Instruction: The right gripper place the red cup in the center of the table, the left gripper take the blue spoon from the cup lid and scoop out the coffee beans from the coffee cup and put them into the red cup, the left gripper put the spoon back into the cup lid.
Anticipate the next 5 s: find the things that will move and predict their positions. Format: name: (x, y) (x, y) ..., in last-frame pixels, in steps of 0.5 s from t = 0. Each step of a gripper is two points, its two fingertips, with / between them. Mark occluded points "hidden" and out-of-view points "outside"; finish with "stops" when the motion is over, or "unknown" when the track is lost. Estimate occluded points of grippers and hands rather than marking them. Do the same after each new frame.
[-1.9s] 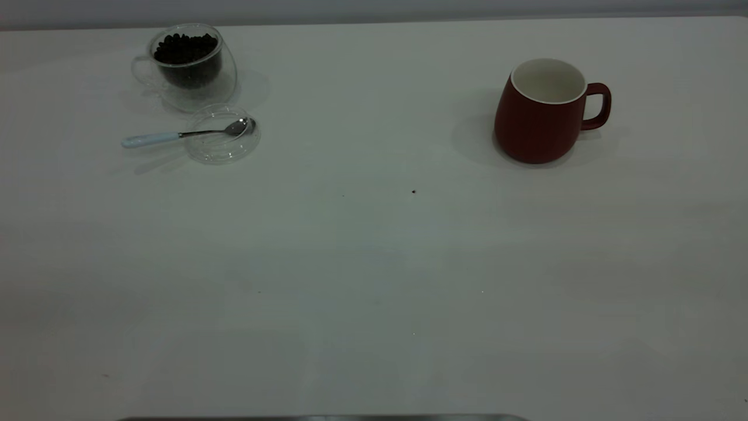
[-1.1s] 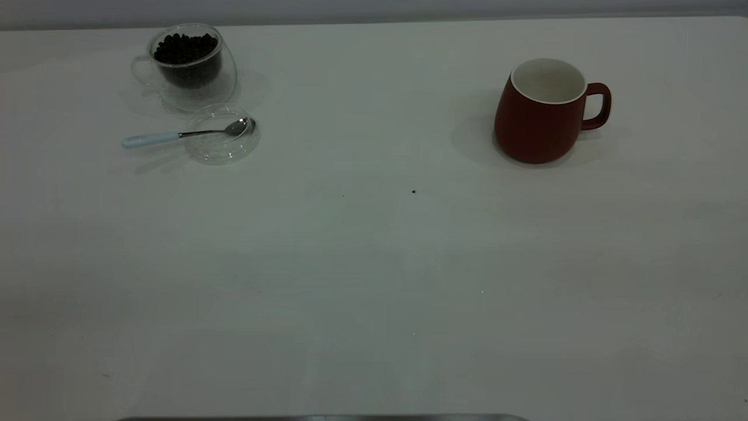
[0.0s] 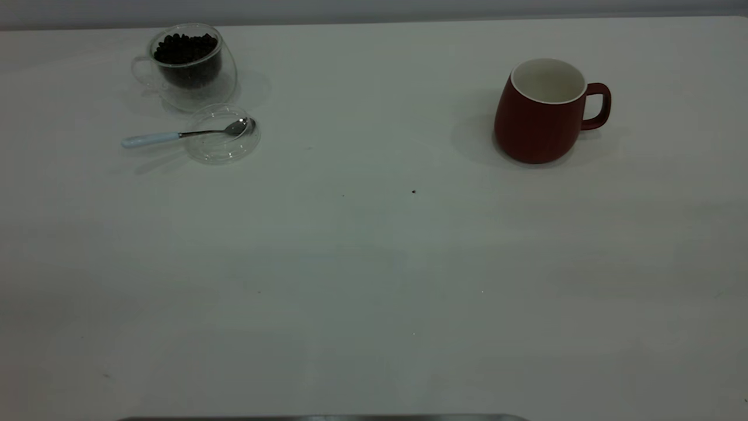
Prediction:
red cup: (546, 111) (546, 111) (546, 111) (546, 111) (546, 111) (546, 111) (532, 112) (472, 117) (423, 120) (411, 120) (395, 121)
robot's right gripper: outside outside outside outside (629, 38)/(667, 45) (623, 68)/(659, 71) (611, 106)/(645, 110) (543, 119)/(576, 121) (473, 136)/(505, 135) (454, 136)/(487, 134) (433, 139)/(467, 137)

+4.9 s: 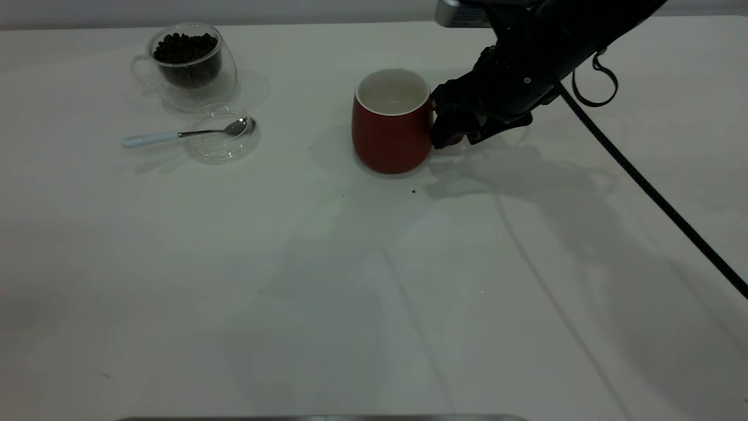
robot's right gripper: (438, 138)/(471, 136) (431, 142)/(464, 138) (496, 107)/(526, 115) outside/(589, 16) outside outside outside outside outside stops

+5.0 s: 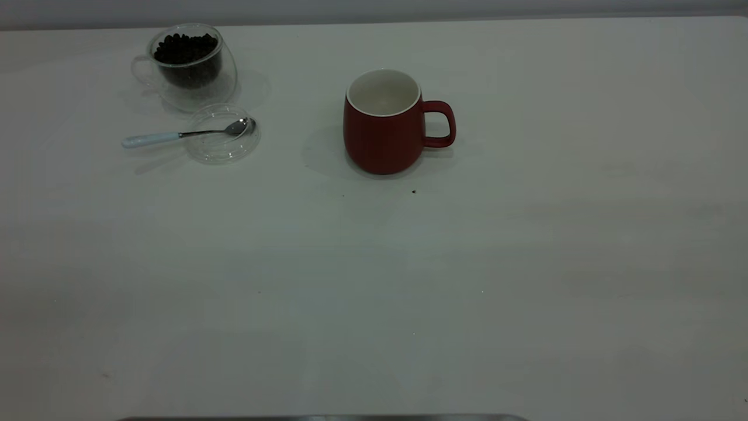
robot's left gripper: outside outside outside outside outside outside (29, 76)/(51, 44) (30, 75)/(53, 45) (103, 160)/(122, 128) (137, 159)/(151, 124) (145, 155)/(157, 125)

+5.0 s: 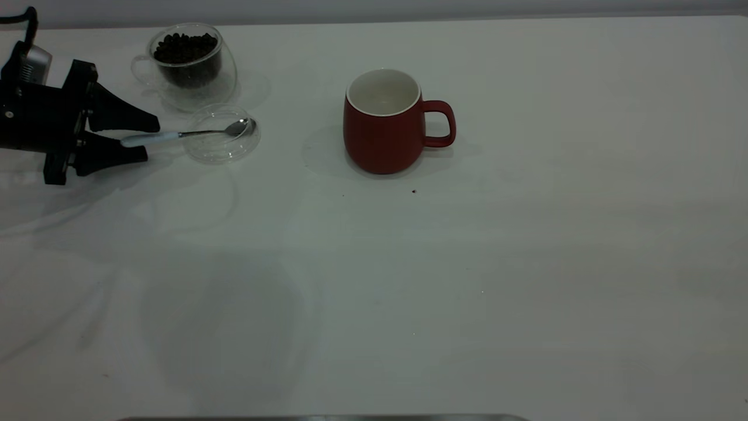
blue-handled spoon: (189, 134) (190, 135) (191, 135) (193, 132) (194, 129) (183, 120) (163, 96) (91, 30) (63, 17) (91, 36) (121, 44)
robot's left gripper: (145, 154)/(157, 125) (155, 158)/(163, 133) (159, 156)/(163, 141) (160, 149)/(165, 134) (164, 142)/(165, 133) (162, 139)/(163, 131) (121, 109)/(125, 101) outside outside (33, 38)/(35, 29) (80, 45)/(83, 37)

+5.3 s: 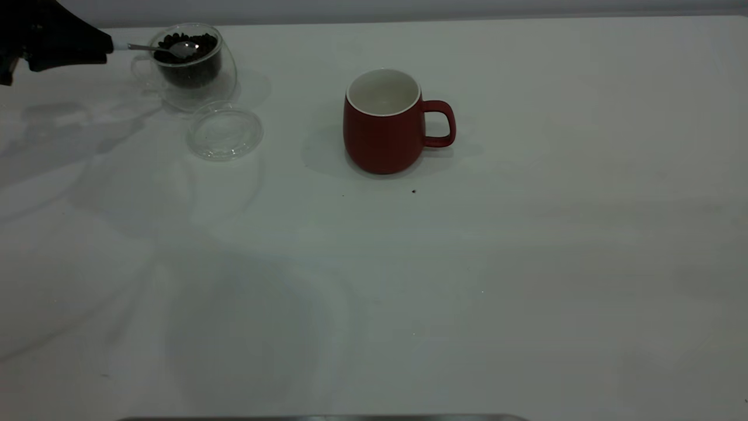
blue-handled spoon: (138, 48) (146, 56) (112, 50) (111, 46) (117, 35) (128, 35) (191, 40) (251, 49) (298, 58) (327, 69) (331, 69)
spoonful of coffee beans: (189, 51) (190, 51) (168, 48) (170, 42) (178, 28) (189, 29) (250, 38) (310, 49) (357, 61) (381, 73) (388, 83)
robot's left gripper: (103, 53)/(106, 46) (112, 62)/(115, 55) (69, 54)/(71, 46) (73, 58)/(73, 49) (76, 47)/(75, 38) (82, 49)/(81, 39) (150, 51)/(150, 42) (202, 56)/(203, 46) (260, 64)/(262, 54) (293, 73)/(296, 65) (297, 76)/(300, 70)

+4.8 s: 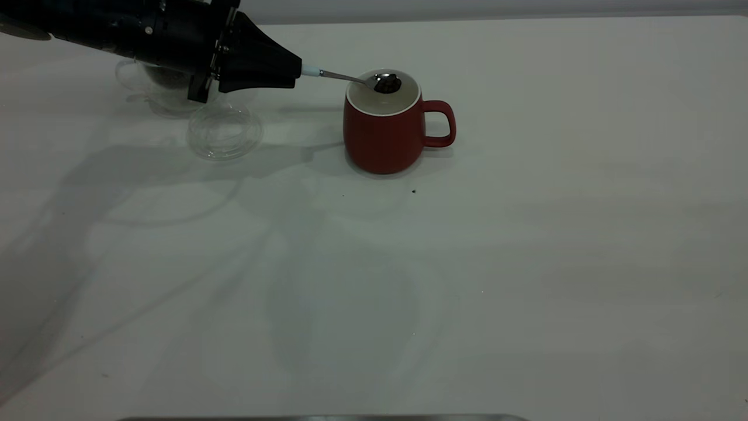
blue-handled spoon: (335, 76) (321, 54) (306, 33) (292, 11) (220, 41) (146, 72) (108, 97) (147, 115) (180, 147) (185, 151) (185, 151)
robot's left gripper: (296, 76)/(300, 69) (295, 70)/(299, 66) (297, 52)/(300, 49) (250, 3)/outside outside (16, 64)/(19, 56) (55, 95)/(57, 86) (107, 116)/(110, 108) (139, 149)/(142, 142) (148, 163)/(151, 156) (148, 163)/(151, 156)

